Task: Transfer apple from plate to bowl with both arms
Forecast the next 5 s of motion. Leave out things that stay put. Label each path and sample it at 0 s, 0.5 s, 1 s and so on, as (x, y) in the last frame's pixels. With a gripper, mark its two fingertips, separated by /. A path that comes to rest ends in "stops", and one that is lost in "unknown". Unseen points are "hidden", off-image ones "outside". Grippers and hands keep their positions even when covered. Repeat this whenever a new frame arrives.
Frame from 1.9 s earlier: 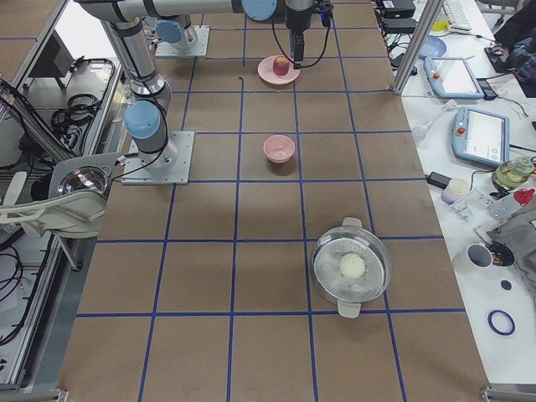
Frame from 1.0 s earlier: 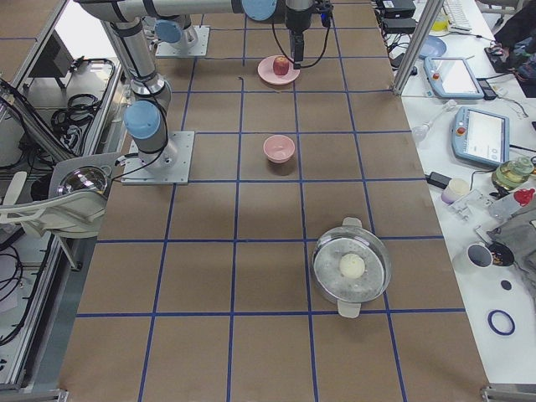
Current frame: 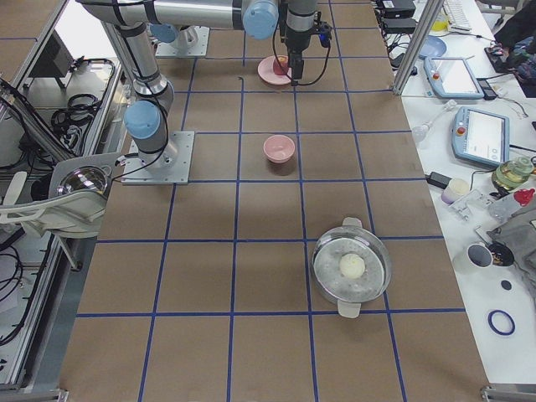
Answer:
red apple: (281, 66) (281, 66) (281, 66) (281, 66) hidden hidden hidden hidden hidden hidden (298, 91)
small pink bowl: (279, 148) (279, 148) (279, 148) (280, 144) (284, 128) (289, 112) (290, 105) stops
left gripper: (294, 86)/(296, 80) (287, 125)/(291, 119) (279, 138)/(283, 132) (275, 143)/(278, 138) (279, 125)/(282, 120) (284, 107)/(286, 103) (289, 99)/(291, 94) (295, 100)/(297, 94) (296, 92)/(298, 86) (296, 83)/(297, 76) (295, 74)/(296, 69)
right gripper: outside (283, 41)/(283, 33) (283, 56)/(283, 47) (283, 67)/(282, 58) (283, 68)/(281, 60) (283, 70)/(281, 61) (285, 67)/(281, 58) (289, 60)/(283, 51) (295, 69)/(287, 61) (302, 81)/(292, 74) (307, 91)/(296, 84)

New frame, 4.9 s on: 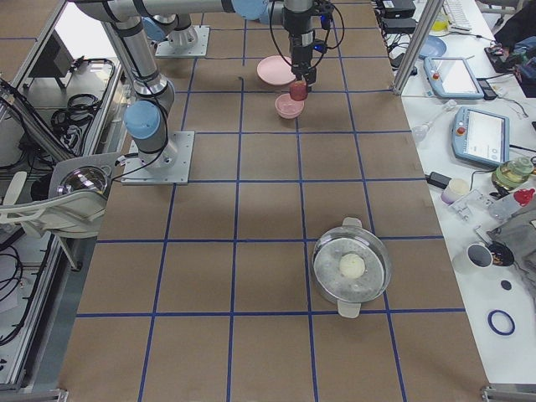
red apple: (298, 90) (295, 95) (291, 100) (287, 105) stops

